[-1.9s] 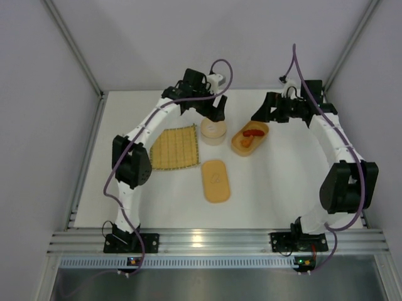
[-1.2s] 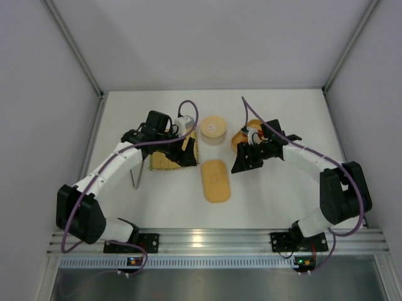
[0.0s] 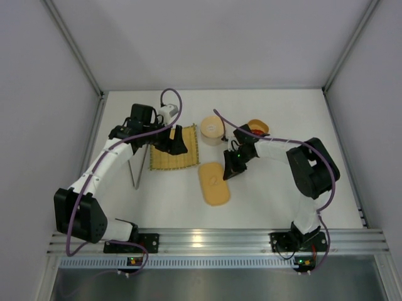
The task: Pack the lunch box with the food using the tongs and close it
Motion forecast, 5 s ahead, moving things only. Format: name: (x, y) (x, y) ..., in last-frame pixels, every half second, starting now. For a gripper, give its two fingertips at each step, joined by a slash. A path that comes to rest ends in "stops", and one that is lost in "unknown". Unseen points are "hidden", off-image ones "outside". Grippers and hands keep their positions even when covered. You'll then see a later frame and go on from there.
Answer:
flat orange lunch box lid: (214, 184) (223, 171) (243, 146) (254, 135) (256, 132) (255, 132) (254, 132) (252, 133) stops
robot's left gripper: (174, 145)/(187, 150) (175, 142)/(189, 148) (178, 127)/(192, 135) (183, 120)/(197, 129) (183, 122)/(197, 130) (183, 125)/(197, 133) stops
robot's right gripper: (224, 179)/(225, 179) (225, 169)/(225, 169) (257, 145)/(257, 146) (267, 140)/(267, 140) (269, 138)/(269, 138) (266, 138)/(267, 139) (263, 137)/(263, 137) (262, 139)/(262, 139) (261, 138)/(261, 139) (260, 139)/(260, 139) (258, 138)/(261, 142)

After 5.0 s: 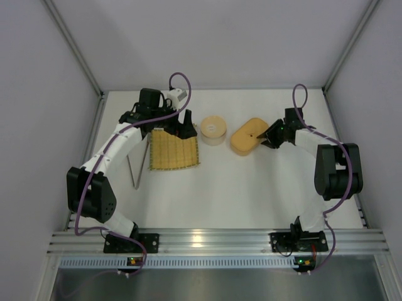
robot's left gripper: (182, 126)/(197, 134) (182, 126)/(197, 134) (183, 129)/(197, 137) (180, 129)/(193, 135) (178, 128)/(191, 134) (175, 128)/(189, 133) stops
robot's right gripper: (258, 138)/(261, 142) (255, 137)/(261, 145) (253, 130)/(267, 137) (246, 125)/(262, 119) (239, 135)/(255, 127) (239, 135)/(254, 125) (238, 139)/(252, 128) (237, 142)/(249, 130) (237, 143)/(248, 130) (247, 135)/(264, 132) (256, 146)/(270, 151)

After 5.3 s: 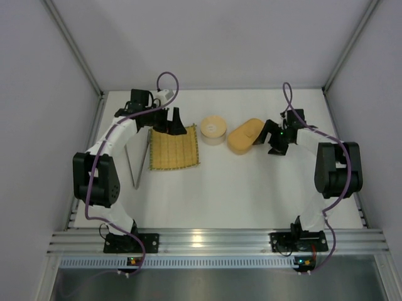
flat orange lunch box lid: (246, 134) (247, 134) (247, 134) (242, 139) (235, 148) (228, 166) (224, 174) (224, 174) (225, 177) (225, 183) (225, 188)
orange oblong lunch box: (246, 137) (247, 137) (247, 137) (242, 142) (235, 151) (228, 168) (224, 177) (224, 177) (225, 180) (225, 185) (225, 190)
round lidded container: (214, 130) (214, 130) (214, 130) (214, 130) (214, 130) (214, 130) (216, 133) (219, 144) (221, 151) (223, 157) (224, 161)
robot's left gripper: (173, 128)/(186, 132) (172, 128)/(185, 131) (173, 126)/(186, 129) (174, 127)/(187, 130) (181, 114)/(193, 117) (198, 115)/(210, 117) (209, 124)/(217, 125) (213, 137)/(219, 138) (216, 143)/(220, 145) (217, 148)/(221, 151) (218, 152)/(221, 155)
robot's right gripper: (254, 144)/(268, 152) (259, 127)/(272, 137) (255, 114)/(265, 120) (244, 124)/(253, 127) (237, 136)/(244, 137) (236, 161)/(241, 163) (242, 175)/(248, 176) (246, 157)/(252, 158) (247, 155)/(253, 156) stops

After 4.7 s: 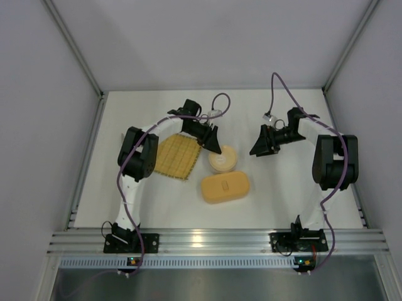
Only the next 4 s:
flat orange lunch box lid: (225, 186) (226, 190) (226, 191) (226, 191) (227, 191) (227, 193) stops
orange oblong lunch box: (225, 187) (226, 191) (226, 192) (226, 193) (227, 193) stops
round lidded container: (223, 159) (224, 163) (223, 164) (222, 165) (222, 165) (222, 165) stops
robot's left gripper: (218, 150)/(221, 153) (217, 153)/(220, 156) (216, 155)/(218, 158) (214, 155)/(217, 158) (213, 156)/(215, 159) (214, 157)/(216, 160) (213, 156)/(218, 162) (187, 107)/(199, 115) (137, 147)/(156, 151)
robot's right gripper: (250, 154)/(256, 155) (250, 160)/(256, 162) (245, 165)/(249, 166) (237, 170)/(241, 170) (239, 175)/(243, 175) (241, 178)/(244, 178) (247, 170)/(252, 170) (256, 129)/(270, 122) (267, 145)/(284, 139)

